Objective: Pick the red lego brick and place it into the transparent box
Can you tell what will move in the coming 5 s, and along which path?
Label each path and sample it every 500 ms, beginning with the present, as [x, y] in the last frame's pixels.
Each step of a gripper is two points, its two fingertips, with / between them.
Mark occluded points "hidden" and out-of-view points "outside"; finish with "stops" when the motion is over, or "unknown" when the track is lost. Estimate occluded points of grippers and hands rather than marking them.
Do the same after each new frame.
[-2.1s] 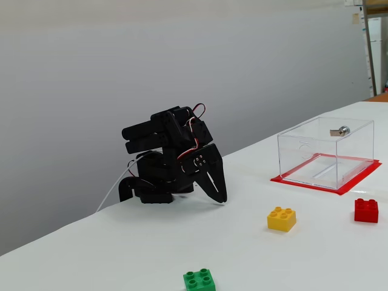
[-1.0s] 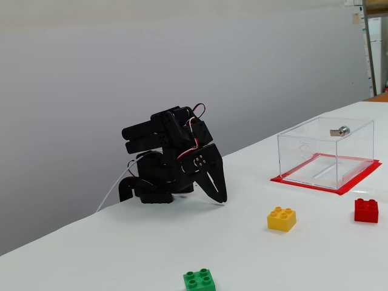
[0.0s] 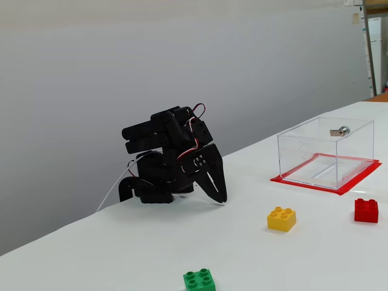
gripper: [218, 207]/[217, 207] [224, 199]/[224, 199] [250, 179]/[249, 179] [277, 173]/[277, 173] [300, 177]/[300, 177] [326, 181]/[326, 181] [333, 190]/[333, 190] [339, 198]/[338, 206] [343, 195]/[343, 209] [348, 188]/[350, 202] [353, 200]/[357, 216]

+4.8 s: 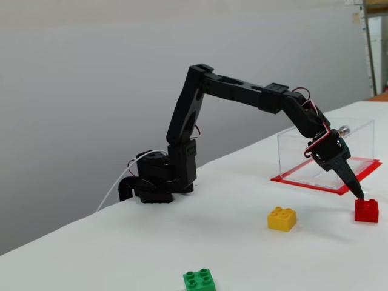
red lego brick: [366, 210] [366, 210] [366, 210] [366, 210] [366, 210] [366, 210] [368, 207] [370, 206] [372, 205] [373, 162] [363, 130]
gripper: [349, 197]/[353, 212] [352, 208]/[356, 225] [357, 212]/[362, 230] [354, 213]/[359, 230] [353, 214]/[356, 232] [354, 216]/[356, 228] [354, 216]/[355, 225] [354, 216]/[356, 225] [354, 216]/[355, 223] [361, 180]/[363, 186] [346, 121]/[348, 124]

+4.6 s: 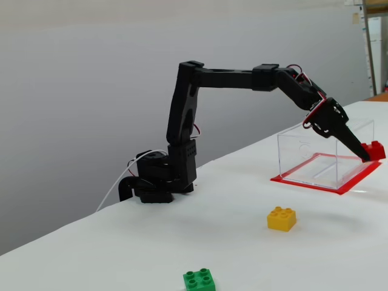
red lego brick: [373, 152] [360, 125] [347, 99] [339, 98] [338, 137] [343, 167] stops
gripper: [360, 168]/[361, 173] [344, 113]/[346, 115] [334, 100]/[339, 100] [318, 109]/[326, 109] [316, 122]/[324, 123] [315, 122]/[329, 123] [315, 122]/[321, 122] [319, 112]/[319, 112] [311, 82]/[311, 82] [277, 73]/[277, 73] [235, 116]/[235, 116]

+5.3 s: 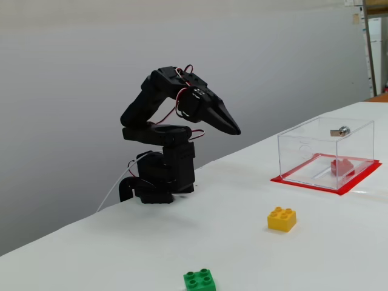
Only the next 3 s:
gripper: [232, 141]/[232, 141] [240, 179]/[240, 179] [244, 195]/[244, 195] [226, 205]/[226, 205] stops

